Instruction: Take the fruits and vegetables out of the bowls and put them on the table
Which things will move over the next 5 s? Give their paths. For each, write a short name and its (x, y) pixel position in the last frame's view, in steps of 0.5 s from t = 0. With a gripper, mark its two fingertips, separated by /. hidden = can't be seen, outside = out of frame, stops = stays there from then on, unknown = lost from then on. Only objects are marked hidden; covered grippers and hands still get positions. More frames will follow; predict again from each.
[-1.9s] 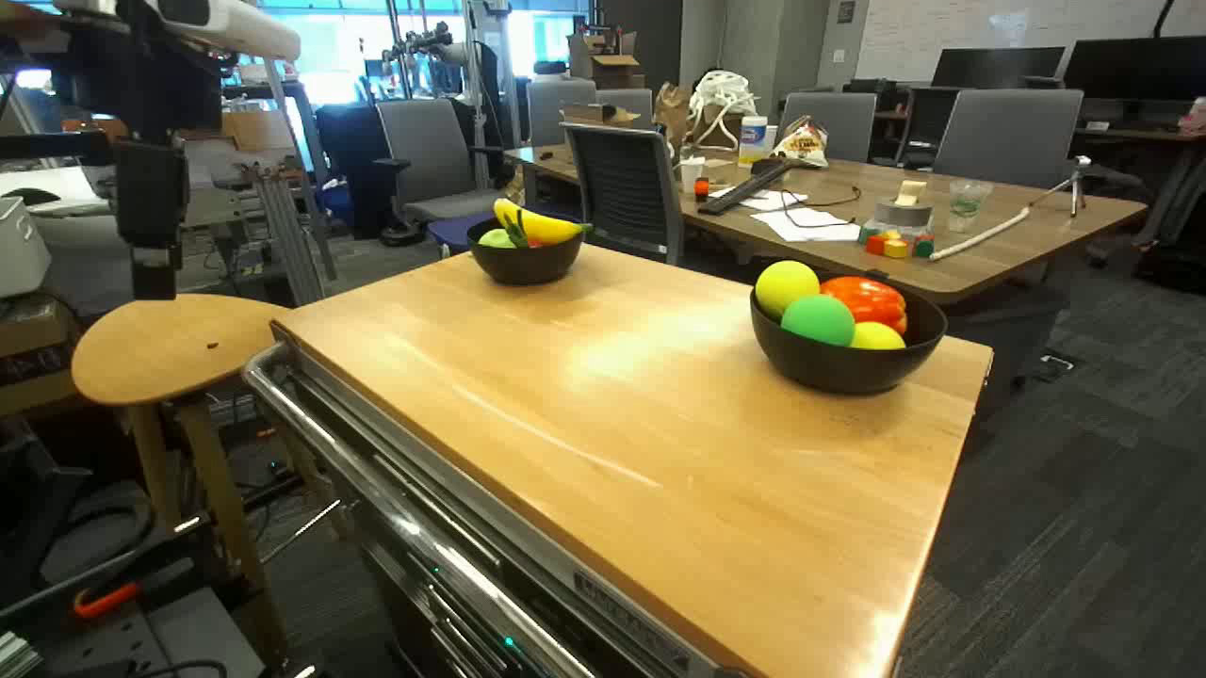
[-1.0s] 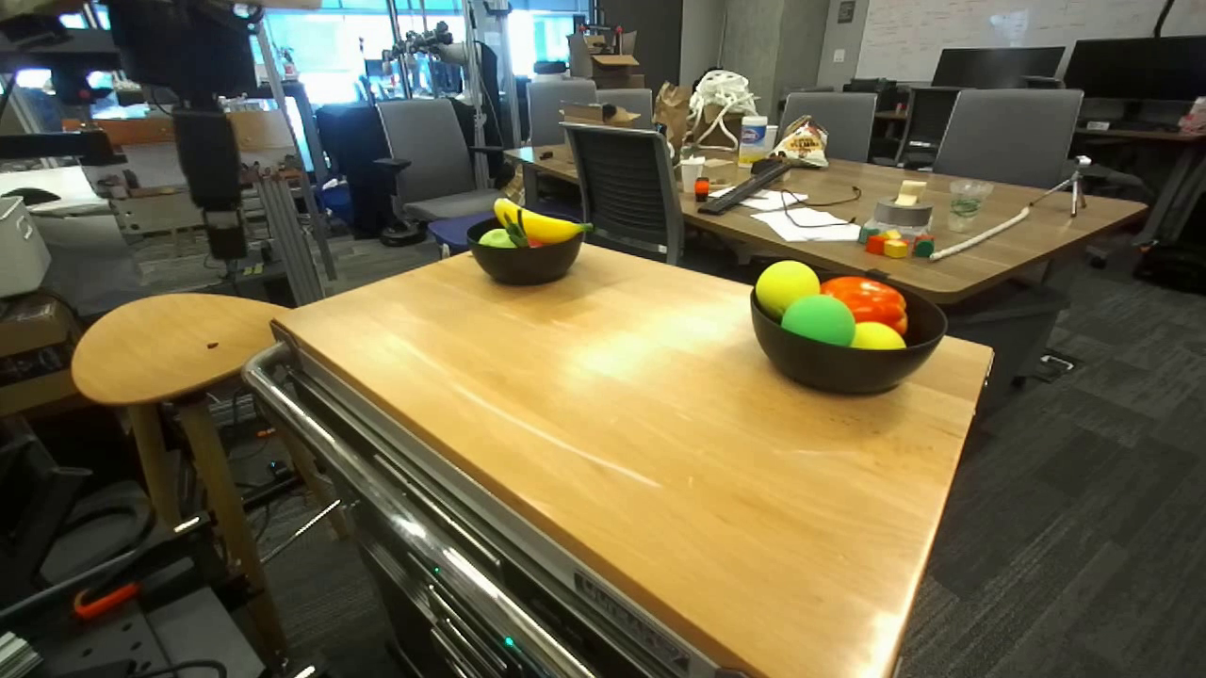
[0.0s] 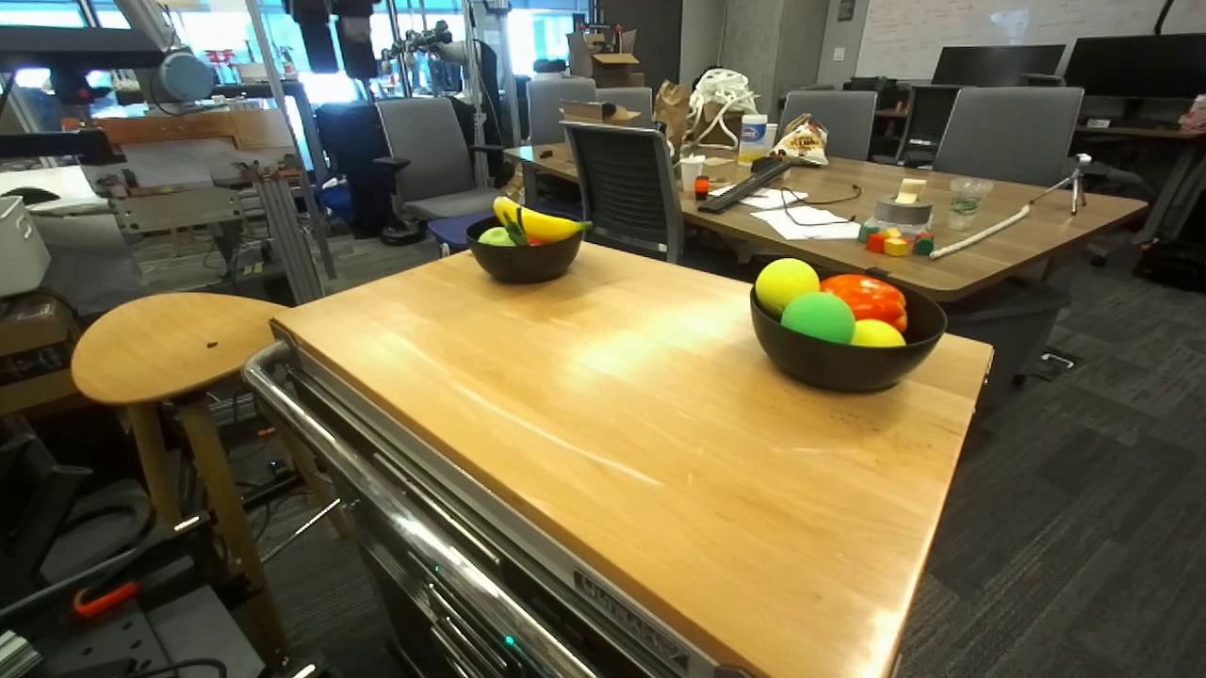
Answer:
gripper: (362, 80)/(327, 77) (344, 7)/(287, 8) outside outside/(357, 32) (370, 27)/(268, 21) outside outside (465, 57)/(383, 55) (462, 51)/(372, 48) (461, 44)/(370, 40) (488, 66)/(406, 69)

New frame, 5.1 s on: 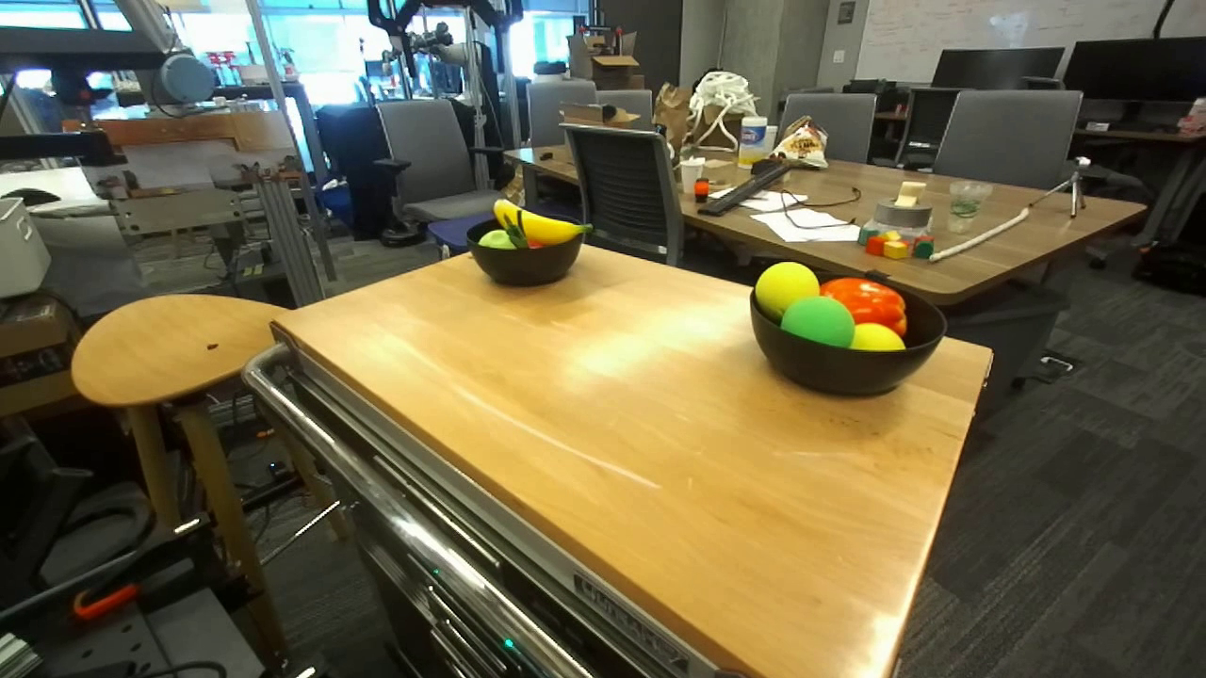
yellow banana: (537, 224) (537, 224) (537, 224) (537, 224) (537, 224) (538, 225) (511, 205) (443, 213) (388, 274) (373, 309) (373, 309)
gripper: (496, 74)/(416, 78) (528, 125)/(460, 132) (543, 124)/(480, 140) (548, 176)/(490, 194) (553, 217)/(498, 234) (542, 232)/(517, 241) (533, 215)/(510, 225) (436, 207)/(411, 214) (386, 289)/(356, 296) (385, 301)/(336, 319) (400, 161)/(330, 189)

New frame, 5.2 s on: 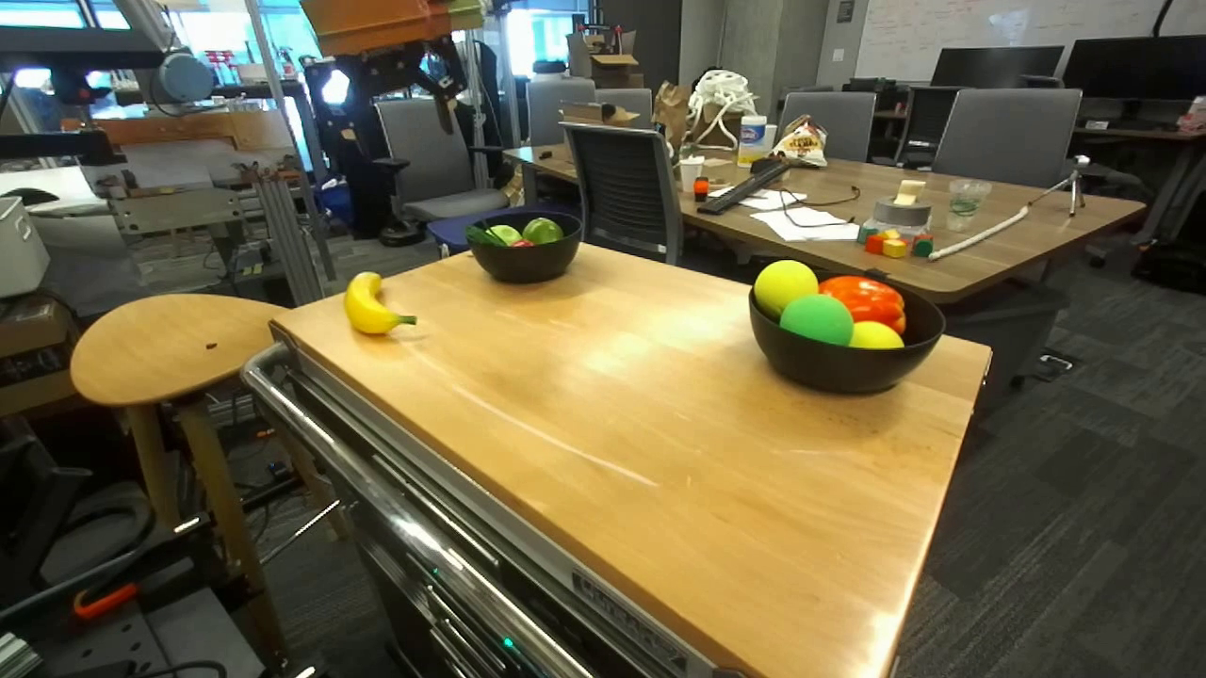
gripper: (443, 133)/(370, 156) (459, 146)/(389, 173) (487, 172)/(426, 205) (503, 201)/(443, 234) (499, 215)/(451, 242) (503, 214)/(450, 249) (493, 231)/(470, 246) (489, 225)/(483, 229) (483, 192)/(476, 198) (486, 155)/(469, 165) (531, 190)/(477, 213)

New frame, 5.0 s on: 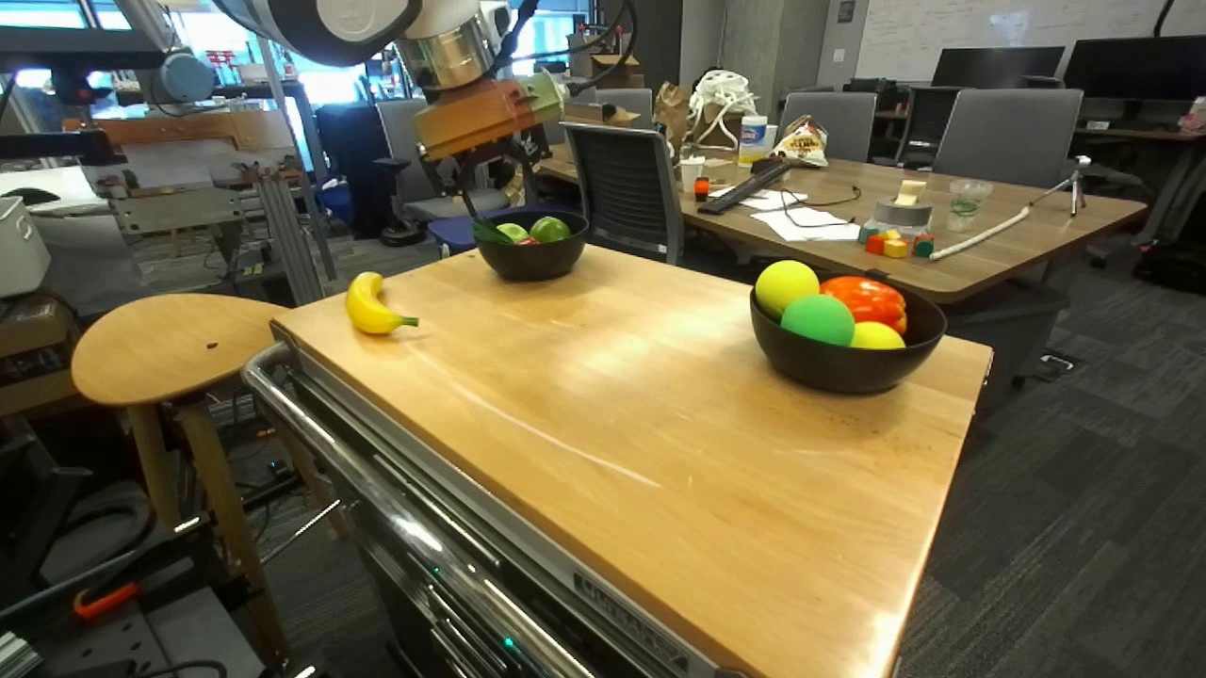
red radish with green leaves: (518, 247) (518, 247) (518, 247) (517, 246) (500, 210) (484, 107) (597, 126) (613, 178) (614, 235) (614, 281) (614, 281)
gripper: (531, 190)/(477, 213) (520, 208)/(460, 232) (500, 231)/(473, 242) (489, 231)/(488, 232) (474, 189)/(472, 190) (476, 44)/(473, 46) (593, 45)/(591, 47) (620, 171)/(617, 172) (631, 200)/(599, 207) (555, 117)/(487, 134) (530, 179)/(466, 179)

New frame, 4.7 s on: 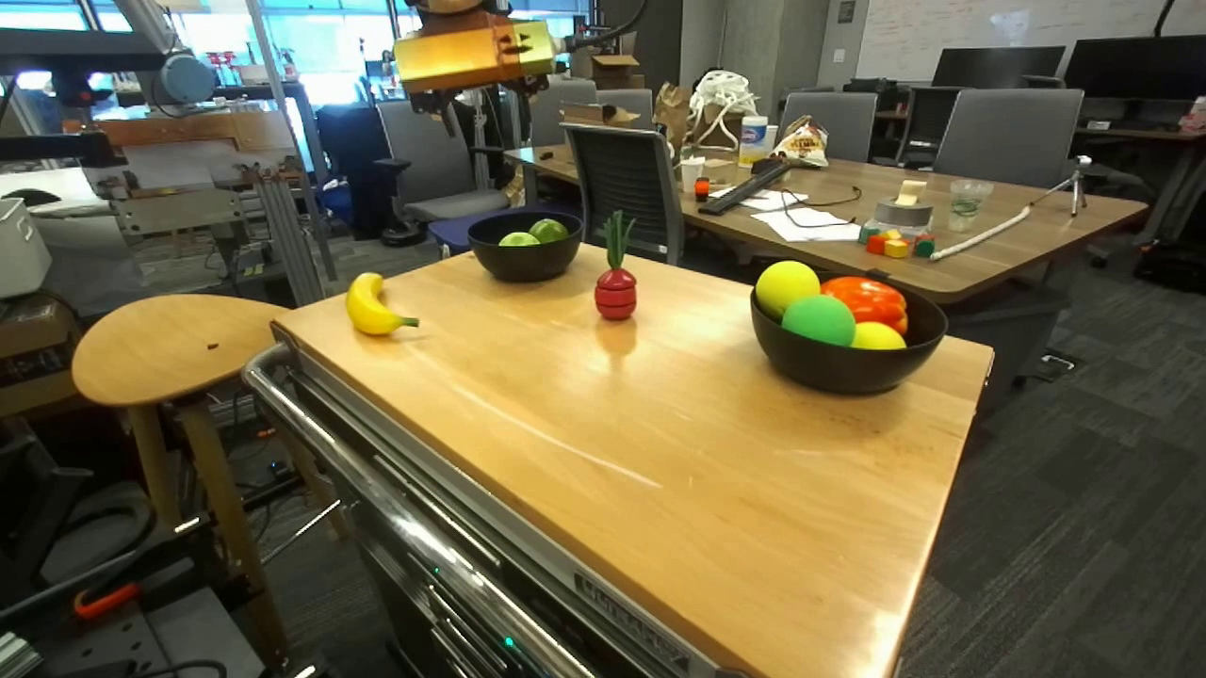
light green cabbage: (518, 252) (518, 252) (518, 252) (515, 252) (503, 239) (408, 187) (393, 222) (402, 280) (510, 315) (569, 306) (574, 302)
gripper: (525, 120)/(456, 134) (538, 199)/(476, 193) (545, 223)/(494, 208) (543, 259)/(504, 243) (527, 248)/(504, 239) (428, 181)/(407, 175) (393, 239)/(373, 236) (430, 282)/(395, 280) (455, 167)/(382, 180) (523, 135)/(458, 155) (563, 187)/(503, 203)

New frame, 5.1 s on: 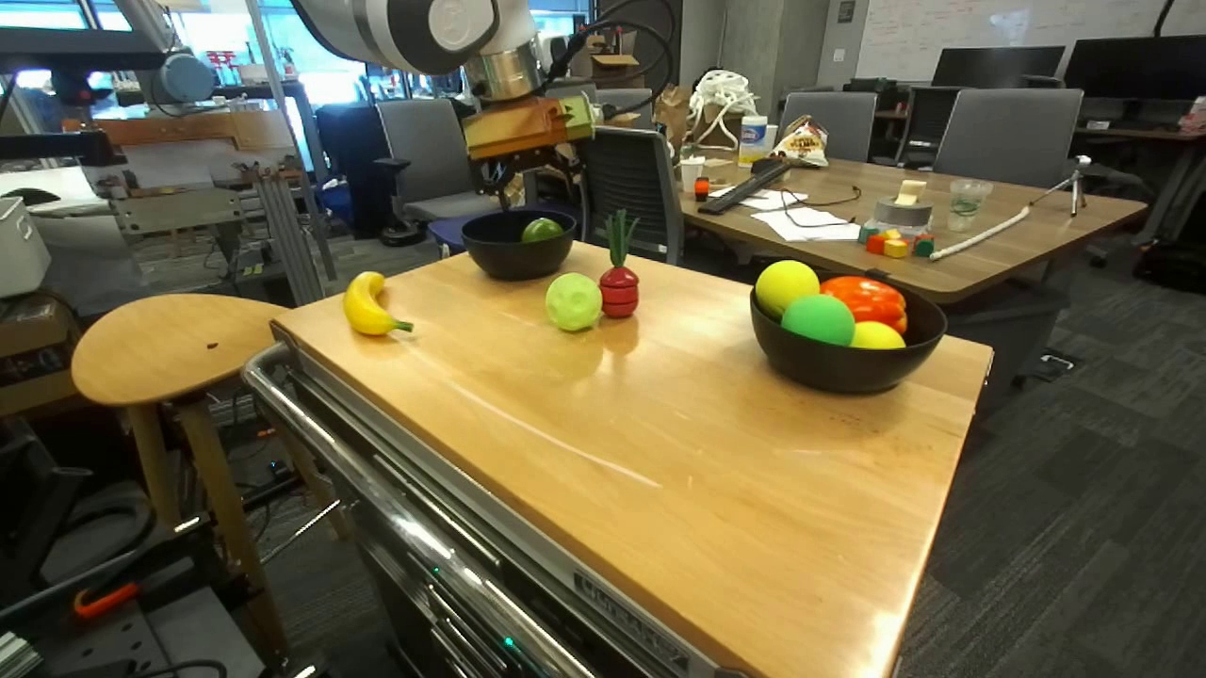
dark green avocado: (541, 237) (541, 237) (531, 237) (531, 237) (531, 237) (531, 237) (531, 237) (531, 237) (529, 238) (520, 238) (506, 235)
gripper: (570, 198)/(510, 214) (576, 223)/(522, 238) (565, 216)/(512, 235) (555, 197)/(505, 219) (558, 196)/(510, 222) (546, 209)/(497, 236) (557, 219)/(508, 247) (560, 235)/(513, 263) (554, 252)/(518, 275) (548, 262)/(530, 273) (516, 242)/(512, 244)

